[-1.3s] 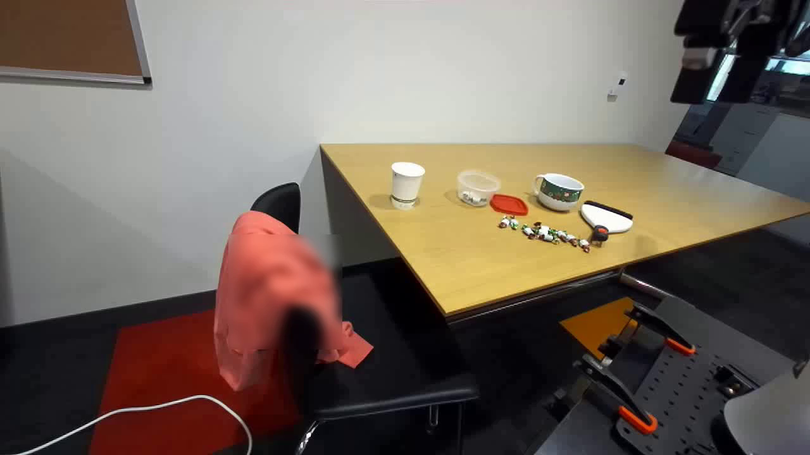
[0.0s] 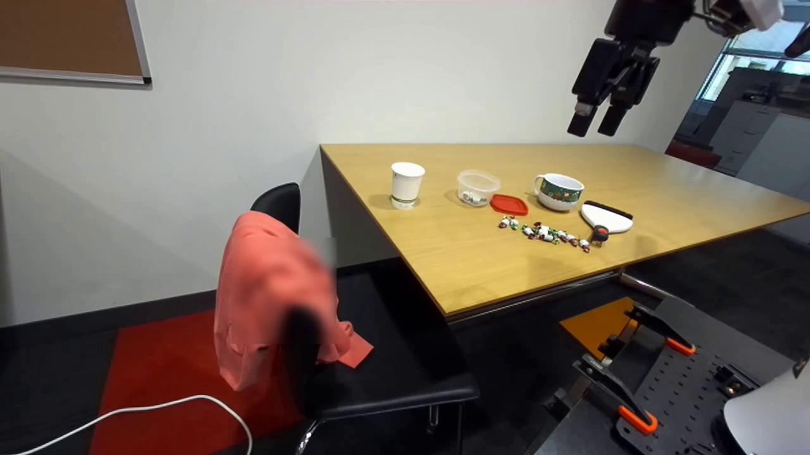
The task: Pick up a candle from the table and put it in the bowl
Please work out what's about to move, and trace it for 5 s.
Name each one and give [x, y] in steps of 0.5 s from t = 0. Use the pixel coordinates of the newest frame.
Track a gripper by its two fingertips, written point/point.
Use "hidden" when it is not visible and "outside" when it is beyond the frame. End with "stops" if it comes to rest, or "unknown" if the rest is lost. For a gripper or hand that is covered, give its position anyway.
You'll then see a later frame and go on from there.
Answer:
gripper: [601, 135]/[575, 135] [597, 166]/[574, 169] [574, 163]/[548, 166] [555, 192]/[527, 195] [554, 199]/[525, 203] [556, 205]/[528, 208] [547, 220]/[526, 223] [539, 224]/[520, 228] [534, 226]/[517, 229] [527, 229]/[518, 231] [520, 225]/[520, 225]

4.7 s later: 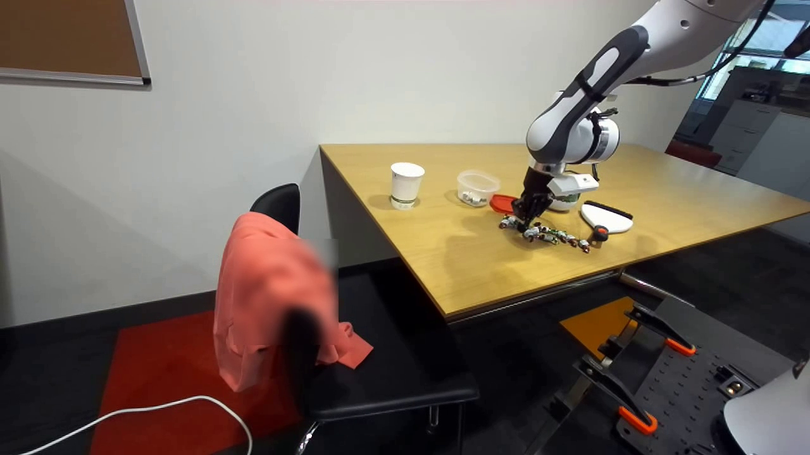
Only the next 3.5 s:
small wrapped candy: [525, 230] [519, 211] [512, 191] [503, 170] [493, 163] [481, 170] [476, 196] [476, 197]
gripper: [523, 229]/[520, 229] [518, 215]/[518, 215] [511, 188]/[511, 188] [504, 169]/[504, 169] [496, 160]/[496, 160] [483, 170]/[483, 170] [486, 171]/[473, 167] [495, 161]/[468, 152]

